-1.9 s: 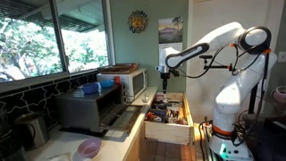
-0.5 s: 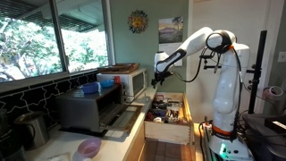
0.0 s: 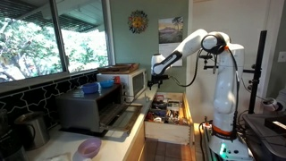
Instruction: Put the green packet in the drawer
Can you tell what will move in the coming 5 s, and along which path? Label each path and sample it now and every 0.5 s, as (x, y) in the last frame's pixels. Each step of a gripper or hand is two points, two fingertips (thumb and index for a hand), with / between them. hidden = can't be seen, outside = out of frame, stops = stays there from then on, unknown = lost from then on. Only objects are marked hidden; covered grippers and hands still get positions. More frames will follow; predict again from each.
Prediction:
pale green packet: (145, 99) (145, 99) (145, 99) (146, 98) (149, 95) (158, 93) (165, 95) (168, 101) (168, 104) (166, 105) (165, 108)
human hand: (268, 103)/(264, 104) (263, 105)/(260, 107) (264, 105)/(260, 107) (268, 101)/(265, 103) (280, 90)/(277, 92) outside (265, 90)/(261, 93) (266, 94)/(262, 96) (266, 98)/(262, 100) (265, 101)/(261, 103) (264, 99)/(260, 101)
gripper: (159, 88)/(151, 90) (153, 92)/(145, 92) (148, 93)/(142, 93) (147, 95)/(145, 95) (148, 93)/(148, 93) (158, 88)/(158, 88) (169, 92)/(169, 92) (171, 96)/(171, 96) (171, 102)/(171, 102) (169, 103)/(169, 103) (168, 107)/(168, 107)

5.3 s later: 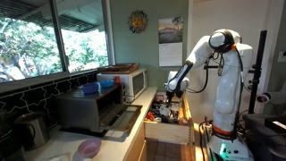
pale green packet: (164, 110) (163, 112) (162, 113) (162, 113) (162, 113) (162, 113) (161, 113) (161, 115) (159, 116) (158, 117) (161, 116)
human hand: (263, 98)/(259, 100) (261, 104)/(258, 105) (262, 102)/(259, 103) (265, 98)/(262, 100) (267, 98)/(264, 100) (265, 102)/(261, 104) (263, 106)/(260, 108) (264, 108)/(260, 109) (265, 109)/(261, 111) (265, 109)/(262, 111) (263, 103)/(260, 105)
gripper: (167, 107)/(167, 107) (166, 109)/(166, 109) (165, 110)/(165, 110) (165, 110)/(165, 110) (165, 110)/(165, 110) (165, 110)/(165, 110) (164, 109)/(164, 109) (164, 111)/(164, 111) (163, 113)/(163, 113) (161, 116)/(161, 116) (166, 120)/(166, 120)

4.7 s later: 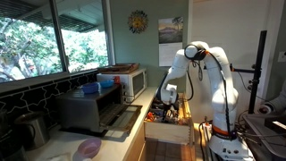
pale green packet: (159, 117) (162, 115) (164, 115) (165, 114) (165, 115) (165, 116) (164, 116) hidden hidden hidden hidden
human hand: (265, 109)/(261, 110) (262, 101)/(259, 103) (265, 102)/(261, 104) (267, 106)/(264, 107) (268, 107)/(264, 109) (269, 108)/(265, 110) (269, 109)/(266, 111) (269, 109)/(266, 111) (270, 108)/(267, 110) (272, 104)/(268, 106) (269, 96)/(265, 98)
gripper: (163, 119)/(163, 119) (166, 118)/(166, 118) (164, 109)/(163, 112) (169, 109)/(167, 115) (167, 110)/(165, 116) (167, 109)/(165, 116) (166, 111)/(164, 117) (166, 114)/(164, 120) (166, 115)/(164, 119) (166, 116)/(166, 116) (165, 113)/(165, 113)

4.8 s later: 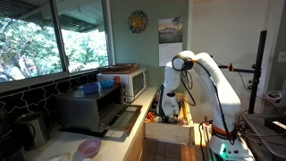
human hand: (273, 98)/(269, 100) (263, 93)/(259, 95) (263, 94)/(260, 96) (264, 96)/(260, 98) (263, 101)/(260, 103) (263, 105)/(259, 107) (261, 107)/(257, 109) (259, 108)/(256, 110) (261, 110)/(258, 111) (264, 109)/(260, 111) (265, 103)/(261, 105)
gripper: (166, 116)/(166, 116) (161, 108)/(161, 108) (159, 104)/(159, 104) (160, 104)/(160, 104) (163, 105)/(163, 105) (163, 107)/(163, 107) (163, 110)/(163, 110) (163, 111)/(163, 111) (160, 111)/(160, 111) (158, 115)/(158, 115) (158, 115)/(158, 116)

